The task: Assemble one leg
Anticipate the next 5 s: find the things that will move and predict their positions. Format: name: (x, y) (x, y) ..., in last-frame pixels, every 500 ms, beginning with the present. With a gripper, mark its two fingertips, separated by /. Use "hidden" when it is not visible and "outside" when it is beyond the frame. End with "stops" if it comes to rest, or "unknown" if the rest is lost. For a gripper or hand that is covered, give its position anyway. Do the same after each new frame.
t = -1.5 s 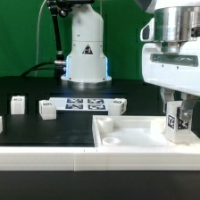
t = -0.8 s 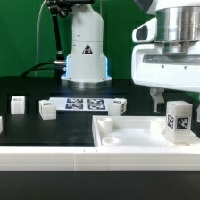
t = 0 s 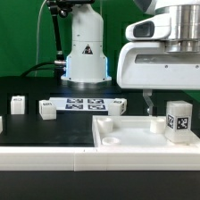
gripper: (158, 116)/(198, 118) (159, 117)/(196, 117) (166, 117)/(191, 117) (170, 117)/(188, 117) (170, 117)/(188, 119) (171, 116)/(185, 120) (172, 116)/(182, 120) (164, 115)/(191, 121) (159, 116)/(198, 120) (161, 117)/outside (168, 117)/(192, 117)

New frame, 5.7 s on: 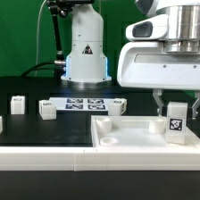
gripper: (169, 116)/(187, 117) (170, 117)/(186, 119) (172, 116)/(181, 119) (174, 115)/(178, 119) (167, 114)/(185, 121) (161, 115)/(195, 120) (160, 117)/(198, 120) (158, 117)/(198, 119) (167, 118)/(187, 119) (168, 118)/(186, 119) (172, 118)/(186, 120)

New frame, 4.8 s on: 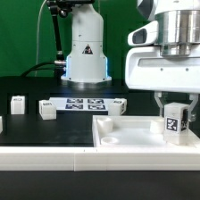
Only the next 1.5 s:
gripper: (169, 118)/(186, 120) (176, 118)/(186, 121) (177, 118)/(180, 121) (177, 116)/(181, 123)

